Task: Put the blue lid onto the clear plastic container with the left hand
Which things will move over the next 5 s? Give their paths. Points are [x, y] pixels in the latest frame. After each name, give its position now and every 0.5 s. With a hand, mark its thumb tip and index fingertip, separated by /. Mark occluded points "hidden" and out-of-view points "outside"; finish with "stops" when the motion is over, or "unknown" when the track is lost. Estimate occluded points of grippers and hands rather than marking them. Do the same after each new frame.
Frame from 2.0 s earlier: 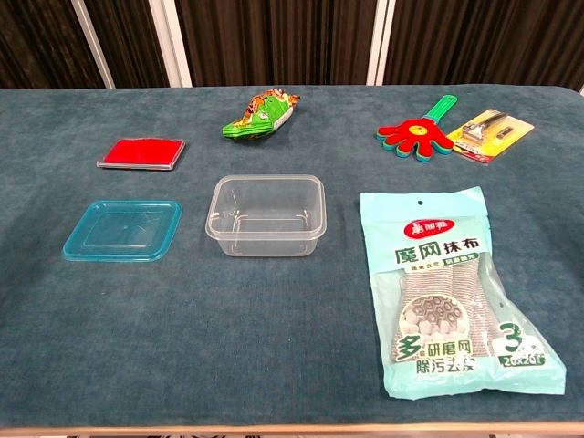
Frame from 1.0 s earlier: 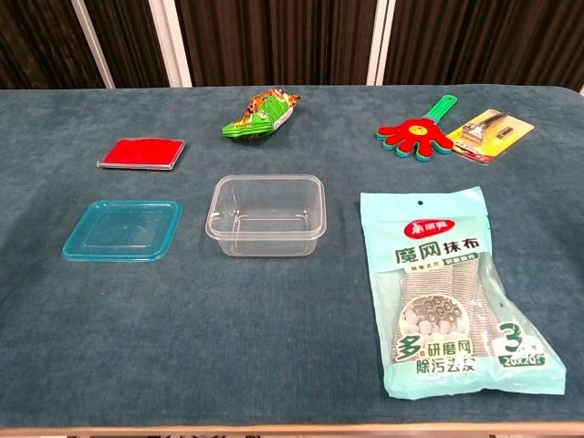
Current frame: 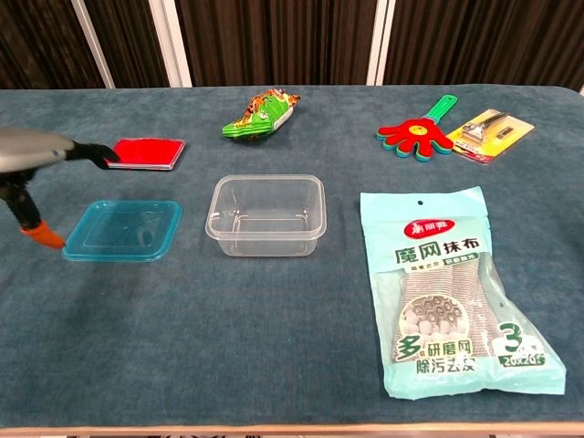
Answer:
blue plastic lid: [124, 230] [124, 230] [124, 230] [124, 230] [124, 230] [124, 230] [124, 231] [124, 231] [122, 227] [119, 208] [141, 169]
left robot hand: [62, 245]/[106, 168] [94, 259]/[131, 181] [97, 268]/[137, 189] [100, 269]/[140, 191] [101, 267]/[140, 189] [103, 269]/[141, 195] [105, 270]/[141, 198] [105, 270]/[142, 199] [104, 267]/[141, 196] [101, 248]/[137, 176] [124, 210]/[158, 137]

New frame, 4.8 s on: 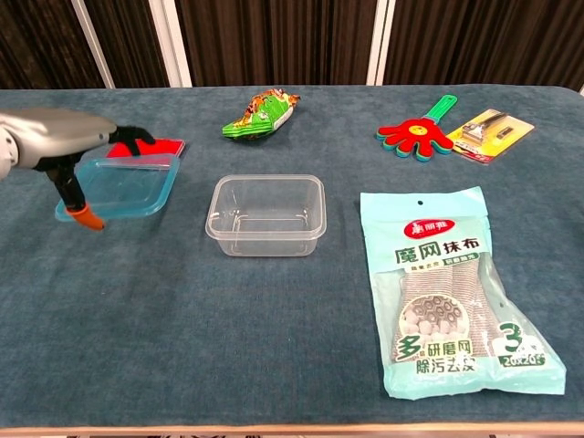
blue plastic lid: [119, 187] [174, 141] [231, 142] [260, 168] [270, 181] [266, 184] [263, 189] [266, 195] [266, 198] [261, 201] [260, 204]
left robot hand: [101, 227]/[137, 154] [158, 184]/[189, 110] [217, 184]/[244, 112] [247, 210]/[269, 137] [258, 223]/[278, 151] [253, 227]/[274, 153] [251, 233]/[272, 157] [254, 237]/[275, 162] [253, 240]/[275, 165] [249, 243]/[271, 168] [247, 246]/[270, 170]

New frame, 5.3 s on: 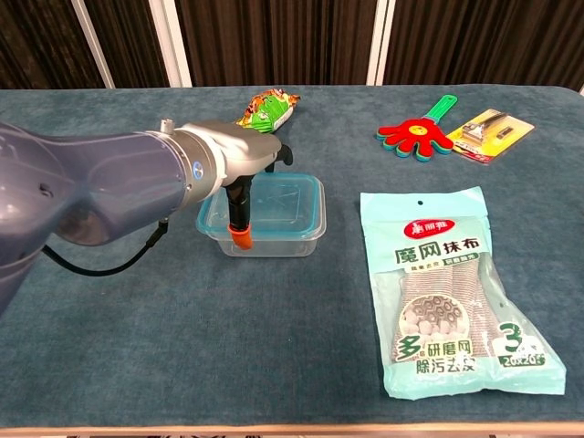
left robot hand: [246, 247]/[269, 172] [252, 245]/[269, 169] [256, 247]/[272, 170] [256, 246]/[272, 170] [259, 245]/[275, 169] [257, 247]/[274, 170] [256, 251]/[273, 170] [245, 236]/[268, 150] [244, 221]/[266, 141] [254, 163]/[261, 161] [242, 146]/[246, 149]

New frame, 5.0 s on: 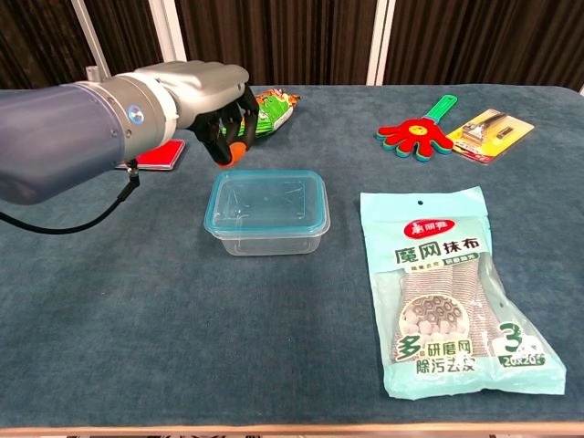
left robot hand: [242, 146]/[246, 149] [248, 165]/[253, 168] [262, 177]/[266, 180] [268, 182]/[272, 185] [269, 188]/[273, 191] [268, 195]/[272, 198] [270, 198]/[273, 200] [269, 200]/[273, 203] [268, 200]/[272, 203] [268, 200]/[271, 202] [269, 187]/[273, 189]

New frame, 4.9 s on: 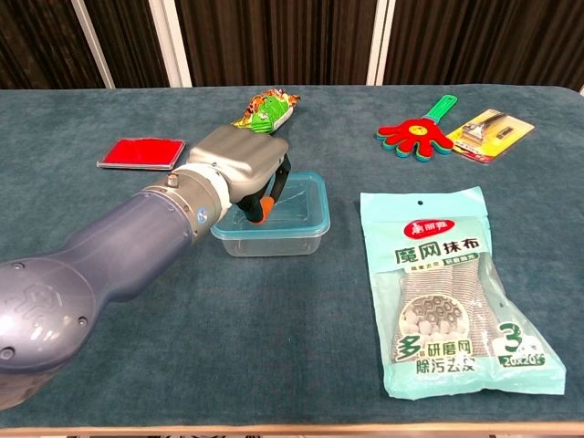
left robot hand: [269, 199]/[273, 202] [267, 141]/[276, 140] [300, 153]/[305, 158] [318, 167]/[323, 171] [316, 170]/[321, 174] [309, 172]/[313, 176] [308, 177]/[312, 180] [311, 173]/[316, 177] [316, 159]/[321, 165] [304, 187]/[308, 194] [299, 207]/[302, 213]

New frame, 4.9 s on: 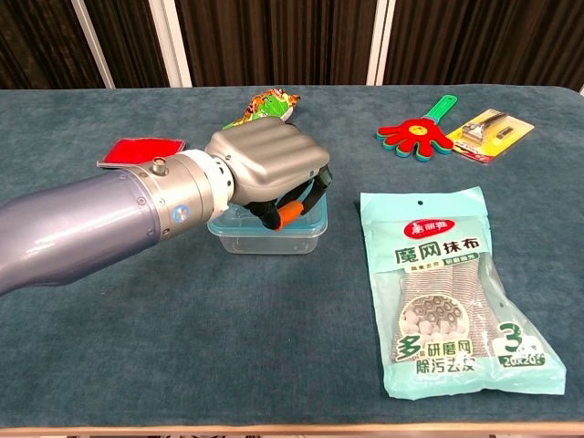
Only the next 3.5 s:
blue plastic lid: [267, 203] [267, 204] [269, 211] [276, 214] [275, 215] [267, 203] stops
left robot hand: [299, 205]/[303, 212] [296, 214]/[300, 219] [300, 222]/[305, 227] [306, 226]/[310, 232] [305, 227]/[309, 234] [300, 161]/[307, 164] [130, 71]/[146, 50] outside

